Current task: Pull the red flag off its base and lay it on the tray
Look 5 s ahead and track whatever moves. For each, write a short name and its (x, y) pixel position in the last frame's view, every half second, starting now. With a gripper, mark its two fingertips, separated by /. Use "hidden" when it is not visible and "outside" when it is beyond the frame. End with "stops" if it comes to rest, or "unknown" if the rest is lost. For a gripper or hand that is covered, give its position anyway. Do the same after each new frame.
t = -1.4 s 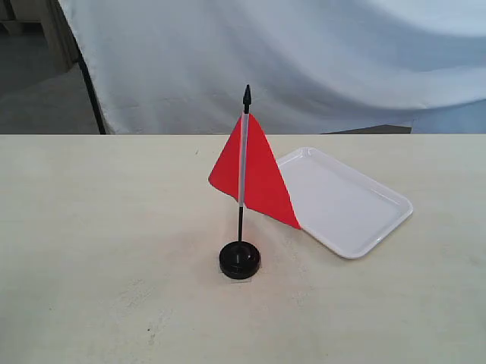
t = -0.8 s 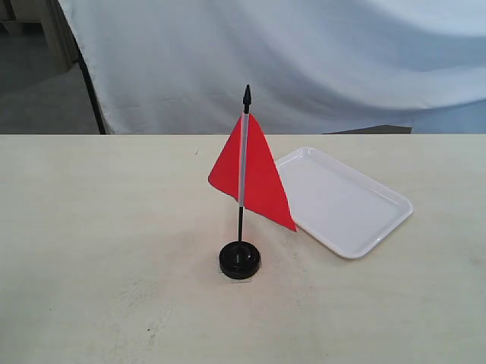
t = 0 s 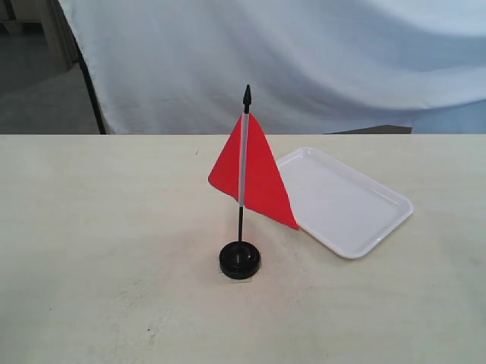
red flag on a pole: (251, 170) (251, 170) (251, 170) (248, 167) (247, 165) (247, 164) (246, 163) (259, 148) (309, 94) (335, 111) (330, 152)
robot's right gripper: outside (298, 182)/(298, 182) (270, 230)/(270, 230) (259, 248)/(278, 210) (231, 229)/(260, 193) (226, 210)/(263, 178) (216, 220)/(245, 192) (228, 209)/(229, 208) (285, 115)/(286, 114) (353, 131)/(355, 130) (386, 149)/(387, 147)

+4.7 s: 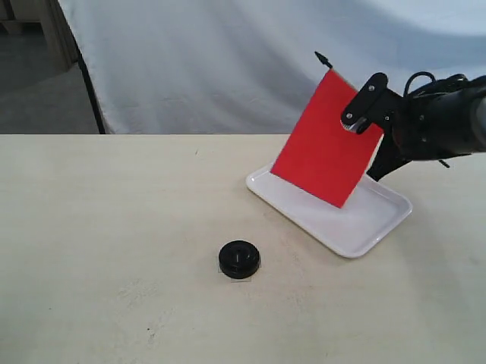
red flag on a pole: (339, 136) (323, 163) (327, 179) stops
robot's right gripper: (401, 134)/(403, 132) (373, 177)/(374, 175) (372, 199)/(376, 193) (354, 218)/(375, 187) (370, 166)/(371, 165) outside outside outside outside outside outside

